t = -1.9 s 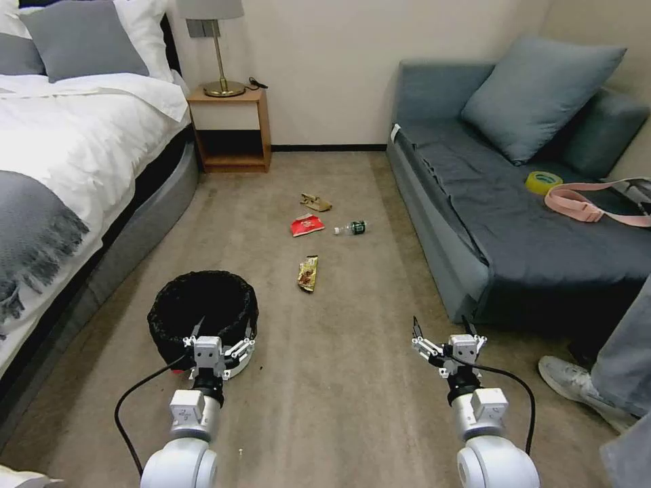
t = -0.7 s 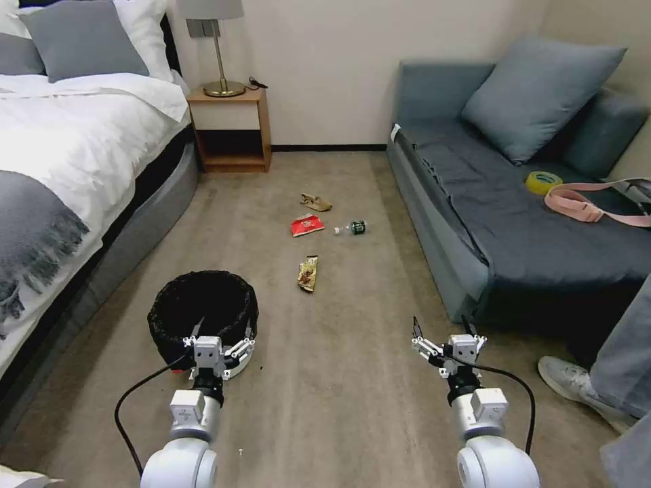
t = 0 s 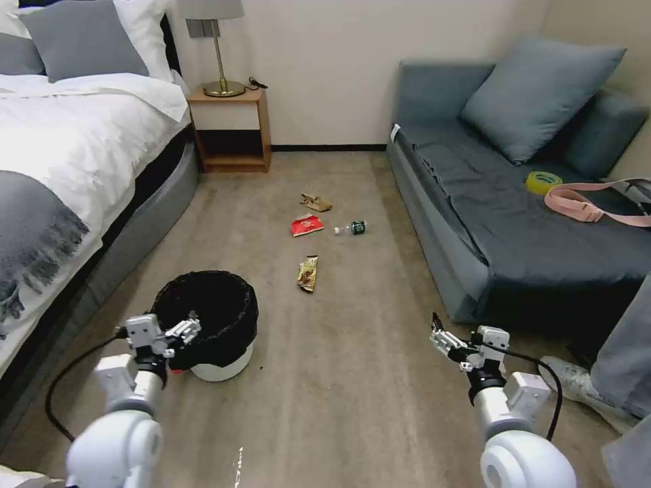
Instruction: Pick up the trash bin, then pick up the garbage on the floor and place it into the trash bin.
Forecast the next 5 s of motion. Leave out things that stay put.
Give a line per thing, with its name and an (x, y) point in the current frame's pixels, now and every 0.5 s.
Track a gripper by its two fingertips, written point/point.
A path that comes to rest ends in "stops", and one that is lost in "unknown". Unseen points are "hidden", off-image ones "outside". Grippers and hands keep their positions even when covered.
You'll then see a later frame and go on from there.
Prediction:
white trash bin with black liner: (203, 324) (203, 324) (203, 324) (203, 324) (203, 324) (203, 324) (204, 323) (205, 323) (193, 314) (167, 306) (143, 306)
robot's left gripper: (146, 318)/(194, 309) (109, 302)/(163, 291) (71, 286)/(130, 275) (76, 299)/(125, 287) (117, 310)/(158, 297) (144, 311)/(181, 301) (155, 318)/(184, 311) (160, 313)/(169, 311) (149, 302)/(151, 301) (108, 286)/(110, 285) (87, 288)/(89, 288)
robot's right gripper: (484, 325)/(436, 317) (499, 313)/(450, 304) (498, 301)/(448, 295) (479, 324)/(432, 318) (476, 330)/(429, 322) (476, 331)/(429, 323) (474, 331)/(427, 322) (470, 329)/(423, 320) (468, 330)/(421, 321) (462, 332)/(416, 325) (453, 328)/(410, 322)

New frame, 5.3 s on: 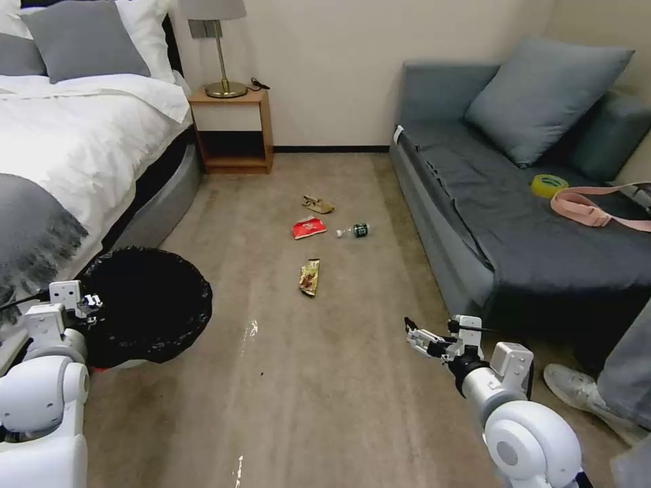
gold snack wrapper: (309, 278) (307, 294) (306, 312) (305, 332) (304, 356) (302, 382) (300, 415) (299, 430) stops
clear plastic bottle with green label: (354, 231) (356, 243) (357, 255) (359, 269) (361, 284) (363, 301) (365, 322) (366, 331) stops
red snack packet: (308, 228) (307, 239) (306, 252) (305, 266) (304, 281) (303, 298) (301, 318) (300, 326) stops
robot's left gripper: (88, 289)/(90, 289) (88, 286)/(90, 286) (85, 284)/(88, 284) (85, 285)/(88, 285) (79, 287)/(82, 287) (77, 288)/(79, 288) (71, 292)/(73, 292) (78, 289)/(81, 288) (91, 285)/(93, 285) (89, 277)/(92, 277) (86, 280)/(89, 280)
robot's right gripper: (451, 327)/(408, 321) (450, 329)/(407, 323) (450, 330)/(406, 324) (449, 333)/(405, 328) (443, 336)/(400, 331) (439, 337)/(396, 333) (430, 340)/(387, 339) (428, 323)/(387, 329) (399, 321)/(365, 336) (349, 329)/(323, 353) (331, 363)/(310, 393)

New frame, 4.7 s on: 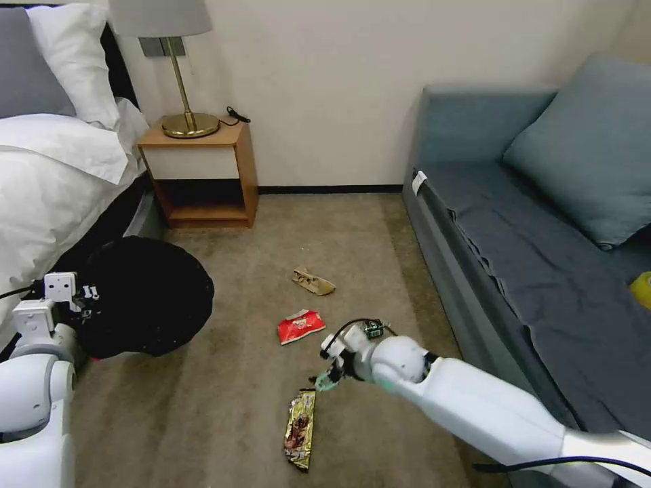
white trash bin with black liner: (143, 298) (140, 302) (140, 300) (142, 299) (142, 298) (141, 297) (141, 295) (148, 300) (157, 306) (173, 307) (192, 302)
gold snack wrapper: (299, 430) (299, 430) (299, 430) (299, 430) (298, 429) (296, 428) (293, 426) (302, 371) (314, 302) (300, 251) (238, 264)
robot's left gripper: (87, 278)/(90, 278) (86, 283)/(88, 283) (85, 282)/(87, 282) (89, 280)/(91, 280) (88, 280)/(90, 280) (87, 278)/(90, 278) (86, 277)/(88, 276) (88, 280)/(90, 280) (103, 289)/(105, 289) (122, 289)/(124, 289) (141, 285)/(143, 285)
robot's right gripper: (336, 350)/(312, 378) (318, 366)/(298, 396) (316, 373)/(298, 405) (322, 379)/(304, 410) (321, 385)/(305, 412) (319, 395)/(313, 405) (314, 399)/(314, 399) (324, 380)/(324, 380) (341, 296)/(341, 296) (323, 245)/(323, 246) (269, 254)/(269, 254)

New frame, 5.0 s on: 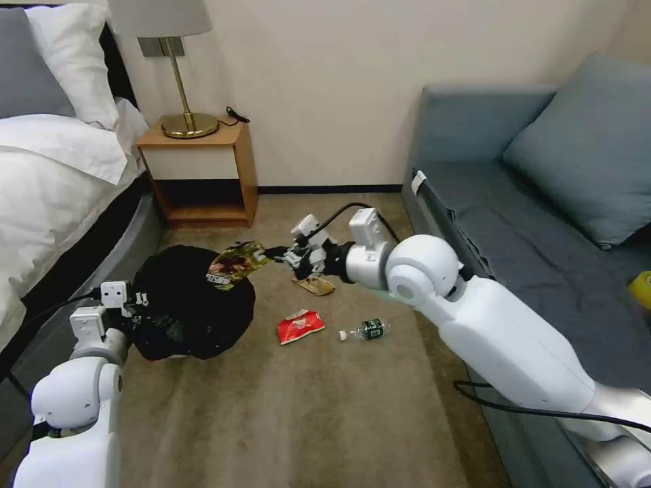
white trash bin with black liner: (192, 302) (192, 302) (185, 300) (181, 299) (175, 302) (174, 302) (174, 302) (175, 302) stops
gold snack wrapper: (238, 264) (215, 306) (196, 330) (193, 329) (188, 332) (187, 332) (187, 332) (189, 332) stops
clear plastic bottle with green label: (366, 331) (366, 331) (366, 331) (366, 331) (366, 331) (366, 331) (366, 332) (363, 336) (358, 339) (350, 322) (317, 277)
robot's left gripper: (141, 285)/(143, 285) (142, 285)/(144, 285) (134, 283)/(136, 283) (129, 280)/(131, 280) (120, 284)/(123, 284) (121, 284)/(123, 284) (122, 285)/(124, 285) (123, 286)/(125, 285) (123, 285)/(125, 285) (122, 284)/(124, 284) (127, 284)/(129, 284)
robot's right gripper: (269, 254)/(269, 254) (238, 278)/(235, 281) (261, 270)/(243, 290) (331, 270)/(310, 295) (359, 293)/(344, 319) (373, 310)/(364, 338) (371, 314)/(365, 343) (369, 323)/(364, 352) (367, 336)/(364, 352) (365, 328)/(364, 333) (330, 275)/(329, 281)

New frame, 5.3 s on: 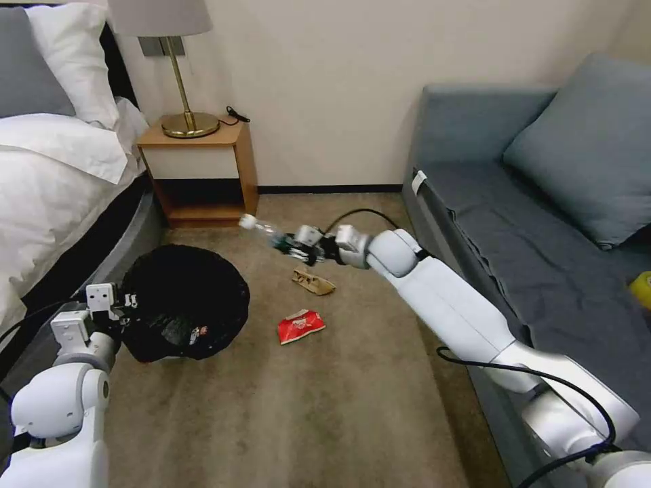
white trash bin with black liner: (184, 303) (186, 303) (188, 303) (184, 304) (173, 301) (154, 298) (138, 306) (139, 309) (143, 308) (147, 310) (150, 312)
clear plastic bottle with green label: (275, 236) (199, 258) (180, 278) (179, 293) (166, 324) (149, 323) (135, 330) (137, 333) (141, 331) (147, 334) (151, 335)
red snack packet: (300, 326) (300, 326) (300, 326) (300, 326) (300, 326) (300, 326) (300, 326) (300, 327) (300, 332) (299, 344) (299, 358)
robot's left gripper: (130, 286)/(132, 286) (134, 285)/(135, 285) (136, 285)/(138, 285) (131, 286)/(133, 286) (119, 285)/(121, 285) (98, 282)/(99, 282) (79, 291)/(81, 291) (79, 295)/(81, 295) (91, 292)/(93, 291) (96, 295)/(98, 294) (93, 297)/(95, 297)
robot's right gripper: (308, 252)/(306, 258) (232, 258)/(229, 266) (192, 285)/(187, 294) (201, 281)/(185, 312) (206, 263)/(181, 303) (322, 255)/(291, 269) (358, 272)/(326, 281) (356, 284)/(325, 292) (355, 285)/(324, 294) (350, 289)/(319, 299) (349, 291)/(319, 301)

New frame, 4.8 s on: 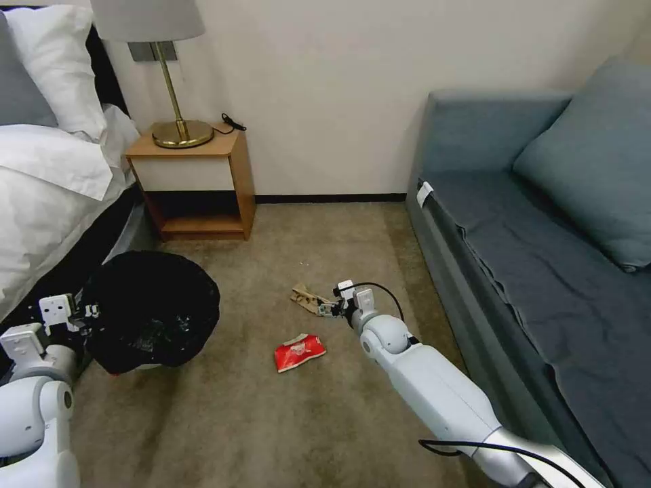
red snack packet: (299, 352) (298, 366) (298, 381) (297, 394) (297, 403) (297, 405) (297, 405) (297, 405) (298, 403) (297, 395) (293, 381)
robot's left gripper: (93, 298)/(95, 297) (95, 296)/(97, 296) (95, 297)/(97, 297) (96, 299)/(98, 299) (95, 299)/(97, 298) (93, 300)/(95, 300) (94, 304)/(96, 304) (96, 307)/(98, 306) (85, 308)/(87, 307) (92, 306)/(94, 306) (92, 306)/(93, 306)
robot's right gripper: (349, 290)/(319, 300) (349, 291)/(319, 301) (347, 293)/(317, 304) (346, 296)/(317, 308) (337, 299)/(310, 316) (316, 321)/(298, 349) (313, 346)/(300, 379) (307, 367)/(298, 402) (316, 368)/(307, 399) (315, 379)/(311, 393) (310, 380)/(310, 380)

